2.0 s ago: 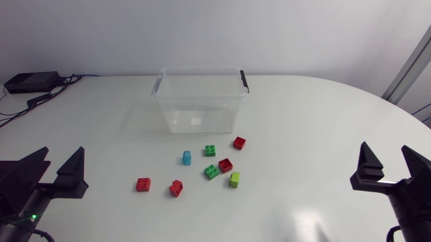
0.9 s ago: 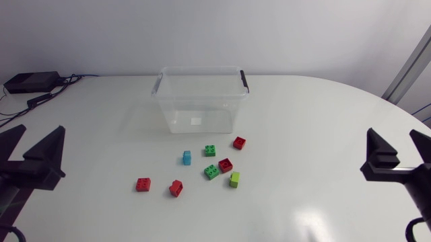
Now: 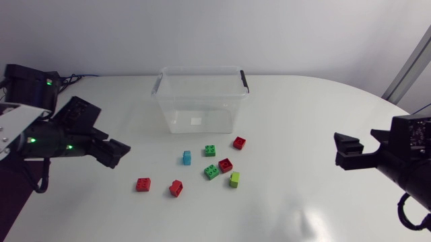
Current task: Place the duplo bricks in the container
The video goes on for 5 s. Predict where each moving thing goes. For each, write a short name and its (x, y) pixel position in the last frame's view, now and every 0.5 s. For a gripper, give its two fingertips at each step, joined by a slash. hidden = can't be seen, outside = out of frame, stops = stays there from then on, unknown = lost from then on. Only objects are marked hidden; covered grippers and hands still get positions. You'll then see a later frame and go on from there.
red duplo brick: (143, 184) (143, 184) (143, 184) (143, 189) (148, 154) (159, 128) (171, 127) (184, 126) (189, 126) stops
lime duplo brick: (234, 179) (234, 179) (234, 179) (234, 179) (234, 179) hidden hidden hidden hidden hidden (221, 118)
robot's left gripper: (109, 141)/(132, 155) (133, 163)/(138, 189) (144, 180)/(142, 204) (148, 193)/(146, 203) (151, 164)/(148, 174) (167, 91)/(169, 99) (174, 72)/(183, 80) (157, 67)/(177, 81) (157, 113)/(174, 133) (171, 156)/(182, 182) (168, 178)/(178, 202)
robot's right gripper: (332, 136)/(371, 133) (301, 166)/(330, 159) (263, 186)/(283, 168) (236, 194)/(251, 171) (230, 192)/(239, 174) (235, 181)/(239, 173) (231, 130)/(238, 123) (225, 83)/(233, 78) (216, 81)/(225, 75) (220, 85)/(241, 72) (236, 129)/(258, 113)

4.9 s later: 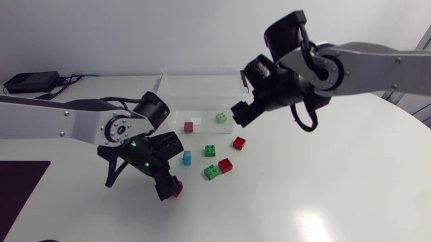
red duplo brick: (176, 189) (162, 192) (149, 196) (135, 200) (126, 206) (121, 210) (123, 208) (123, 202) (128, 164) (146, 109) (167, 82)
red duplo brick: (239, 143) (239, 143) (239, 143) (239, 143) (243, 136) (247, 136) (253, 129) (248, 101) (232, 79) (224, 99) (222, 122)
robot's left gripper: (167, 173)/(178, 198) (171, 189)/(178, 205) (168, 195)/(170, 200) (149, 185)/(155, 197) (126, 197)/(137, 215) (119, 199)/(131, 219) (118, 197)/(122, 224) (123, 210)/(123, 220) (132, 168)/(134, 179) (145, 107)/(150, 115) (170, 79)/(176, 83)
robot's right gripper: (234, 115)/(256, 100) (238, 144)/(257, 129) (235, 152)/(251, 138) (237, 151)/(250, 139) (243, 148)/(249, 142) (248, 143)/(254, 137) (253, 142)/(259, 135) (249, 102)/(257, 96) (231, 83)/(239, 78) (218, 85)/(232, 77) (232, 85)/(256, 70)

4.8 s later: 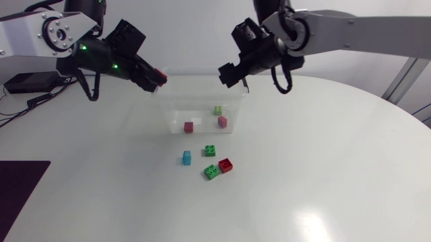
red duplo brick: (160, 77) (176, 90) (192, 104) (202, 112) stops
red duplo brick: (226, 165) hidden hidden hidden (226, 165) hidden hidden hidden hidden (226, 86) (219, 102)
blue duplo brick: (187, 158) (187, 158) (187, 158) (187, 158) (187, 158) (187, 158) (186, 158) (185, 158) hidden (175, 95) hidden
robot's left gripper: (160, 80)/(166, 86) (181, 78)/(187, 81) (176, 65)/(194, 74) (154, 84)/(169, 108) (156, 132)/(164, 158) (171, 147)/(184, 167) (172, 153)/(189, 168) (177, 159)/(187, 167) (177, 157)/(182, 162) (167, 115)/(173, 120) (173, 60)/(179, 65)
robot's right gripper: (222, 79)/(243, 67) (231, 141)/(253, 123) (225, 175)/(244, 157) (218, 170)/(237, 155) (222, 170)/(235, 160) (237, 160)/(244, 155) (247, 139)/(255, 134) (246, 116)/(255, 111) (230, 87)/(239, 83) (221, 85)/(230, 82) (226, 84)/(248, 75)

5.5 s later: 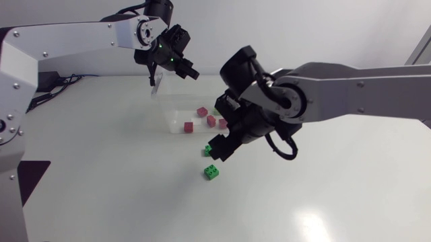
green duplo brick: (211, 172) hidden (211, 172) (211, 172) hidden hidden (246, 87) hidden (238, 79) (230, 103) (222, 119)
green duplo brick: (210, 151) (210, 151) (207, 151) hidden hidden (210, 151) (210, 151) (210, 151) (210, 152) (195, 141) (187, 117)
robot's left gripper: (184, 72)/(189, 76) (178, 73)/(194, 84) (163, 60)/(185, 75) (147, 79)/(167, 101) (174, 119)/(184, 146) (195, 144)/(200, 168) (204, 140)/(208, 163) (206, 146)/(208, 168) (208, 151)/(209, 168) (199, 165)/(199, 173) (178, 115)/(180, 125)
robot's right gripper: (217, 150)/(237, 134) (209, 177)/(226, 161) (205, 181)/(221, 167) (210, 177)/(217, 171) (235, 138)/(243, 133) (248, 112)/(257, 108) (243, 93)/(252, 89) (240, 81)/(250, 79) (234, 81)/(243, 79) (229, 85)/(237, 83) (222, 85)/(244, 78)

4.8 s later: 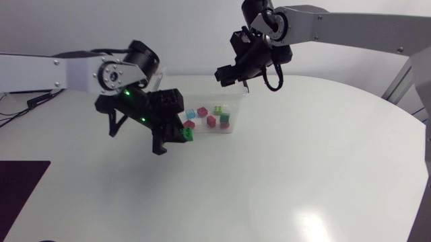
green duplo brick: (187, 134) (187, 90) (187, 71) (187, 112) stops
robot's left gripper: (184, 137)/(185, 146) (182, 84)/(185, 92) (182, 73)/(189, 81) (150, 55)/(170, 72) (89, 41)/(121, 61) (36, 62)/(80, 83) (0, 94)/(53, 107) outside/(50, 126) (13, 132)/(64, 139) (42, 144)/(83, 148) unknown
robot's right gripper: (222, 85)/(240, 80) (237, 90)/(263, 82) (265, 118)/(295, 104) (297, 113)/(333, 98) (325, 115)/(366, 102) (358, 121)/(406, 110) (375, 135)/(427, 127) (374, 150)/(426, 144) (365, 152)/(414, 147) (347, 148)/(389, 147) unknown

